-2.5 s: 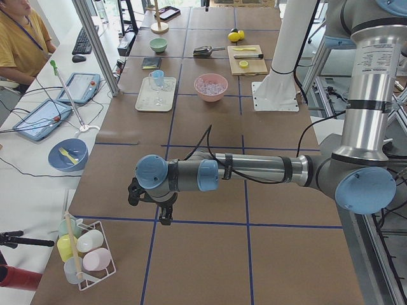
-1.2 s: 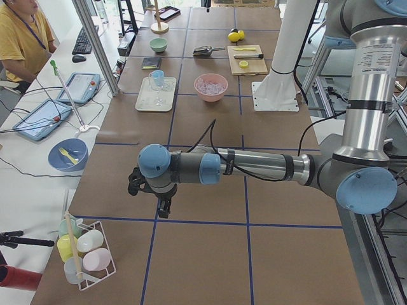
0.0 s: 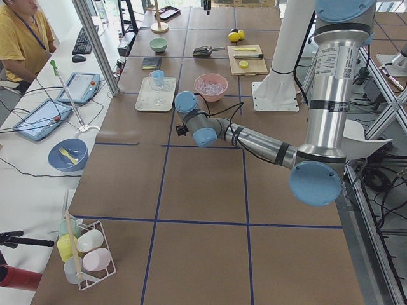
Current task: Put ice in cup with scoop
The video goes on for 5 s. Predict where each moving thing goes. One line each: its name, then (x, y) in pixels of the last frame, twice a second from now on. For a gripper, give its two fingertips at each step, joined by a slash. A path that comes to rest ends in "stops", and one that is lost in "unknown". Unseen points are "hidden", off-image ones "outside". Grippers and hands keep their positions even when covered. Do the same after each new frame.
robot's left gripper: (186, 133)/(202, 125) (198, 107)/(214, 105) (203, 103)/(218, 102) (204, 104)/(219, 103) stops
robot's right gripper: (211, 15)/(208, 10) (211, 15)/(208, 11) (211, 17)/(209, 13) (213, 24)/(212, 20) (219, 32)/(217, 27) (223, 39)/(221, 33) (225, 48)/(224, 41) (224, 52)/(224, 46) (222, 54)/(222, 48) (223, 55)/(223, 49) (223, 54)/(223, 51)

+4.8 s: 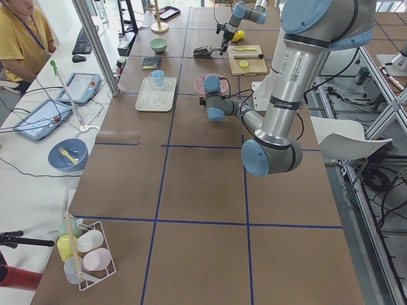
metal scoop: (205, 51) (205, 48) (206, 46) (209, 51) (211, 55) (214, 59) (218, 61) (221, 64) (222, 66) (219, 66) (217, 67)
robot's right gripper: (223, 55)/(223, 50) (223, 50)/(223, 49) (224, 46)/(223, 44) (228, 47)/(226, 46) (230, 49)/(228, 48) (229, 52)/(226, 51) (233, 49)/(230, 48) (234, 49)/(231, 48) (234, 48)/(231, 47) (232, 48)/(229, 47) (228, 48)/(225, 47)

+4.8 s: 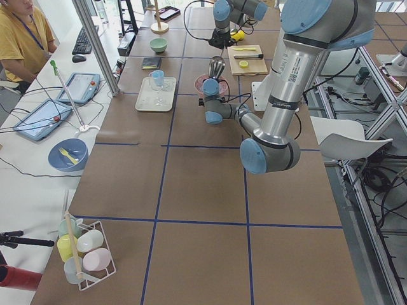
metal scoop: (217, 66) (216, 68) (215, 72) (215, 76) (214, 79) (214, 81) stops
robot's right gripper: (229, 47)/(226, 46) (227, 50)/(224, 49) (227, 54)/(224, 53) (226, 61)/(223, 60) (224, 65)/(221, 64) (223, 68)/(220, 67) (223, 69)/(220, 69) (224, 72)/(221, 72) (224, 72)/(221, 71) (222, 71)/(219, 71) (221, 69)/(219, 68)

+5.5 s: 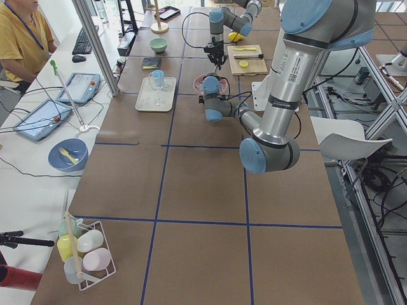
metal scoop: (211, 81) (211, 79) (211, 77) (212, 75) (212, 74) (212, 72) (211, 71) (210, 70) (206, 67) (196, 64) (186, 61)
clear ice cubes: hidden hidden hidden hidden hidden hidden hidden (205, 75) (200, 72) (191, 68) (180, 63)
robot's right gripper: (222, 69)/(219, 69) (222, 68)/(219, 68) (222, 68)/(219, 67) (222, 64)/(219, 64) (221, 63)/(219, 62) (224, 66)/(221, 65) (224, 65)/(221, 64) (223, 63)/(221, 62) (221, 61)/(218, 60) (214, 58)/(212, 58) (204, 57)/(202, 56)

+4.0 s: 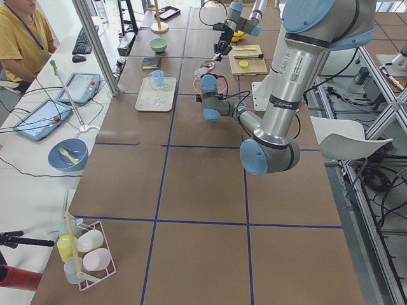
metal scoop: (206, 67) (196, 64) (186, 61) (173, 59) (172, 59) (171, 59) (171, 58) (173, 55) (175, 50) (177, 45) (181, 36)
clear ice cubes: (200, 72) (190, 68) (180, 63) (166, 62) (164, 64) (162, 67) (160, 72) (158, 78) stops
robot's right gripper: (220, 61)/(218, 60) (214, 58)/(212, 58) (204, 57)/(202, 56) (191, 55)/(190, 54) (188, 57)/(187, 55) (188, 55)/(187, 53) (189, 53)/(188, 51) (190, 50)/(189, 49) (190, 47)/(190, 46) (194, 40)/(194, 38) (197, 34)/(197, 32)

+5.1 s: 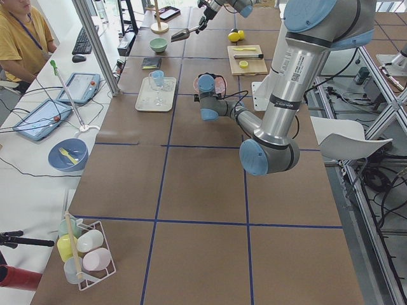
metal scoop: (182, 34) (190, 38) (196, 42) (198, 44) (201, 47) stops
robot's left gripper: (201, 101)/(216, 100) (201, 101)/(216, 100) (200, 100)/(215, 100) (200, 100)/(215, 100) (201, 100)/(216, 100) (201, 100)/(216, 99) (201, 100)/(216, 100) (197, 104)/(212, 103) (185, 113)/(202, 112) (175, 133)/(193, 131) (162, 153)/(180, 150)
robot's right gripper: (199, 33)/(199, 31) (207, 37)/(207, 35) (212, 43)/(212, 41) (215, 47)/(215, 45) (216, 48)/(216, 47) (217, 49)/(217, 48) (217, 50)/(217, 47) (219, 51)/(219, 45) (219, 50)/(218, 43) (218, 48)/(217, 41) (215, 44)/(213, 37)

